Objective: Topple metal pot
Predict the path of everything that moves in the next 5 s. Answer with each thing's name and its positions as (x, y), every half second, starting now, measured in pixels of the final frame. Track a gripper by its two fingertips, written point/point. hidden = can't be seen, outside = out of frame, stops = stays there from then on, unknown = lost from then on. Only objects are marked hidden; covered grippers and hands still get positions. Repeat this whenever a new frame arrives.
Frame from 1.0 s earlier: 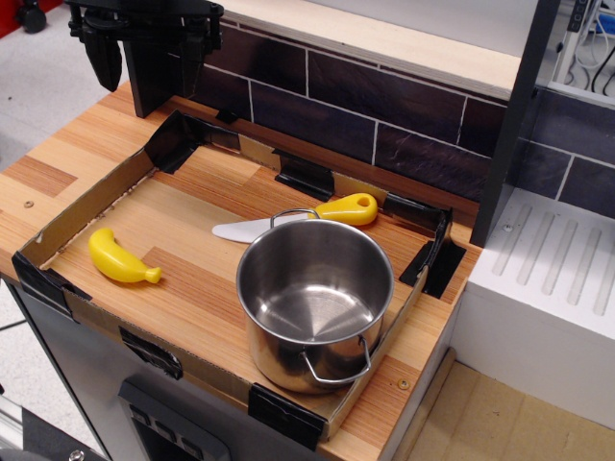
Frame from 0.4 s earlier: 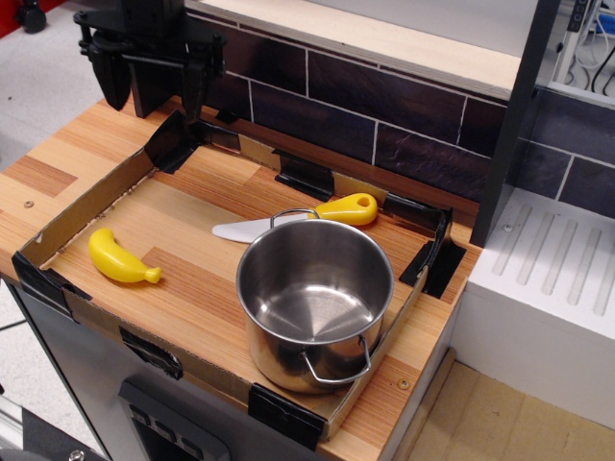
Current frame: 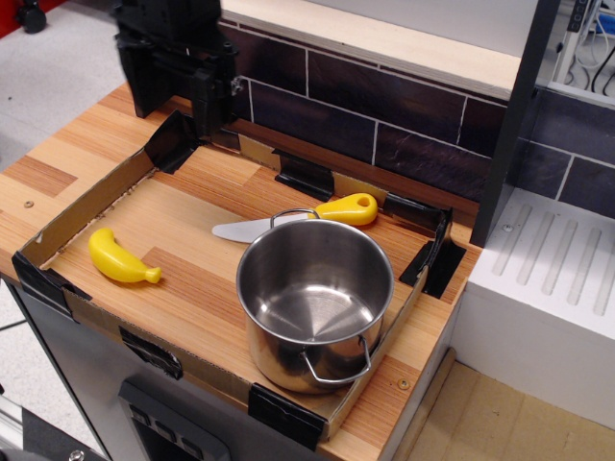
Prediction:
metal pot: (314, 303) (314, 303) (314, 303) (312, 302) (312, 301) (314, 303) (317, 305) (306, 253) (292, 260) (296, 264) (286, 274)
black robot gripper: (151, 109)/(208, 137) (206, 145)/(254, 188) (235, 186)/(283, 238) (256, 210)/(300, 262) (270, 227)/(306, 271) (272, 234)/(295, 259) (275, 240)/(283, 246) (265, 206)/(274, 214) (245, 222)/(254, 231) (234, 256)/(246, 276) (195, 271)/(229, 348)

